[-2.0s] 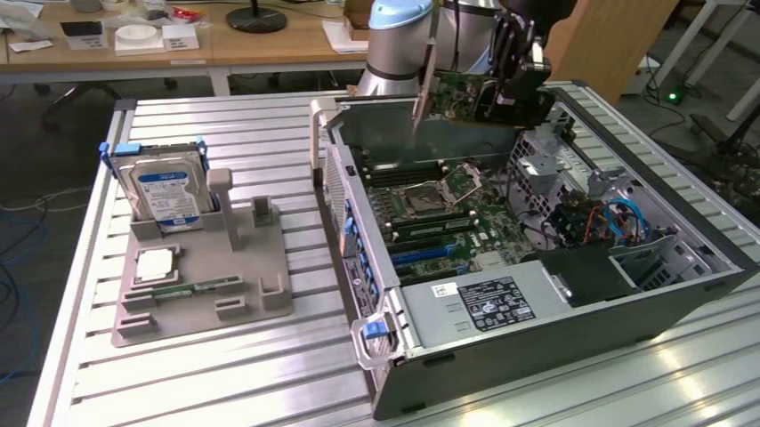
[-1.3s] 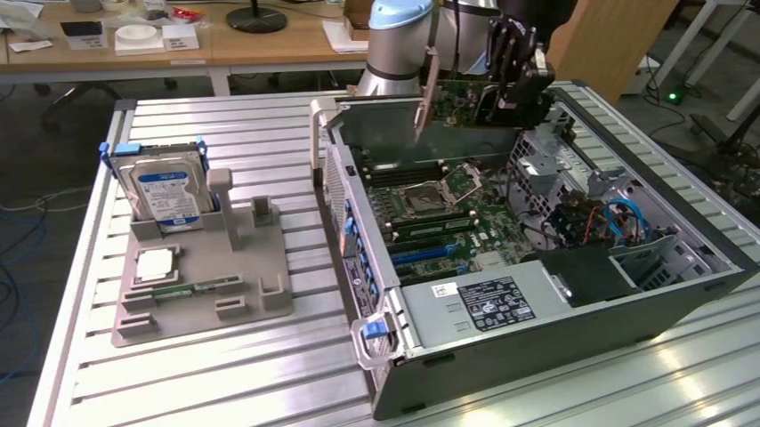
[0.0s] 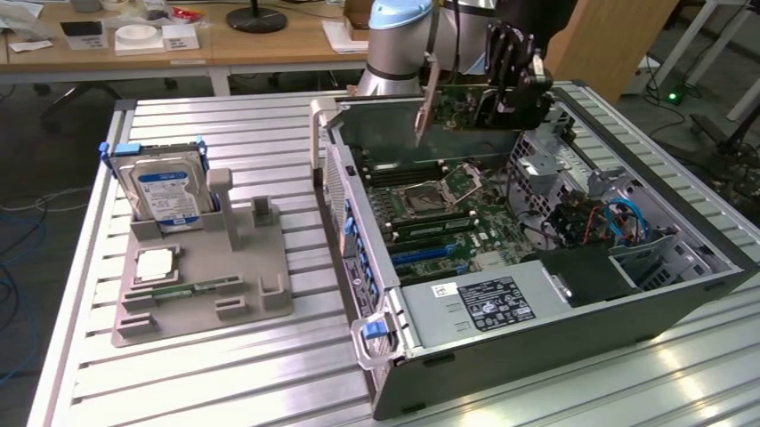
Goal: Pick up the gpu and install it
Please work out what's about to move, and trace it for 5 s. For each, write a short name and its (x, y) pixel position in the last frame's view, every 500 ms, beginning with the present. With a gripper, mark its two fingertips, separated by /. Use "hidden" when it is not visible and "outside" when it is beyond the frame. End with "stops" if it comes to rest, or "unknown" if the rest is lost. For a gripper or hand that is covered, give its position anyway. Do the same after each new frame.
graphics card: (484, 107) (484, 108) (483, 110) (482, 111) (482, 113) (481, 116) (480, 119) stops
gripper: (490, 113)/(495, 123) (489, 115)/(494, 124) (488, 116)/(493, 126) (487, 118)/(493, 127) (487, 119)/(492, 128) (486, 122)/(491, 131) (485, 125)/(490, 134) stops

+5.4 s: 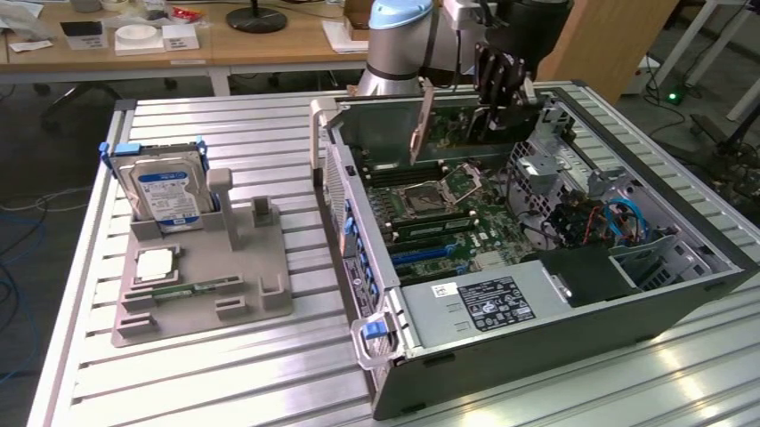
graphics card: (476, 125) (475, 127) (474, 135) (474, 145) (470, 150) (465, 156) (462, 161) (461, 166) (460, 170) (459, 175) (459, 179)
gripper: (481, 129)/(487, 139) (480, 131)/(485, 141) (480, 139)/(485, 149) (481, 149)/(486, 158) (479, 155)/(484, 164) (473, 158)/(478, 168) (468, 164)/(473, 174) (468, 169)/(473, 179) (471, 175)/(476, 186) (468, 177)/(473, 188) (464, 181)/(469, 192)

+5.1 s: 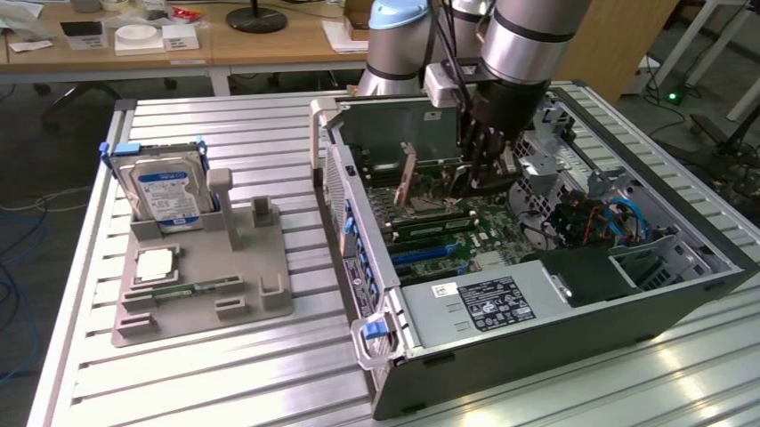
graphics card: (458, 180) (456, 185) (454, 191) (452, 196) (449, 200) (446, 204) (443, 208) (440, 212) (437, 215) (434, 219) (432, 222)
gripper: (464, 183)/(469, 193) (464, 190)/(469, 200) (460, 193)/(466, 204) (458, 196)/(464, 206) (455, 200)/(460, 211) (451, 205)/(456, 216) (447, 209)/(452, 220) (447, 213)/(452, 224) (444, 216)/(448, 227) (441, 219)/(445, 230) (439, 222)/(443, 233)

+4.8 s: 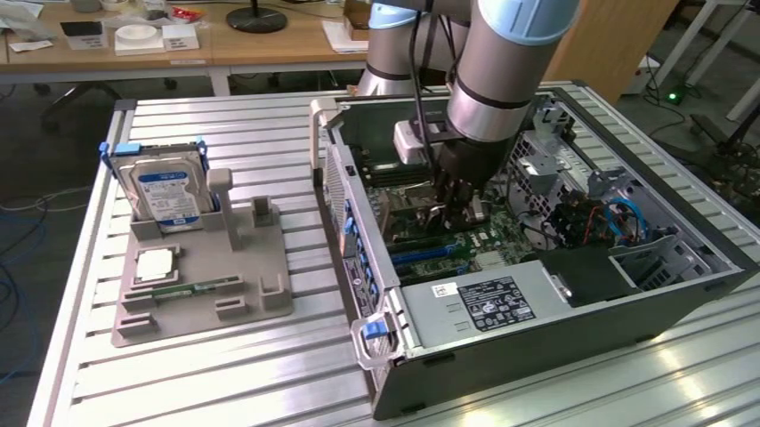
graphics card: (432, 221) (431, 223) (429, 226) (427, 229) (426, 231) (425, 234) (423, 235) stops
gripper: (439, 221)/(444, 232) (438, 224)/(442, 235) (436, 227)/(440, 238) (434, 230)/(439, 241) (432, 232)/(436, 243) (430, 235)/(435, 245) (428, 236)/(433, 247) stops

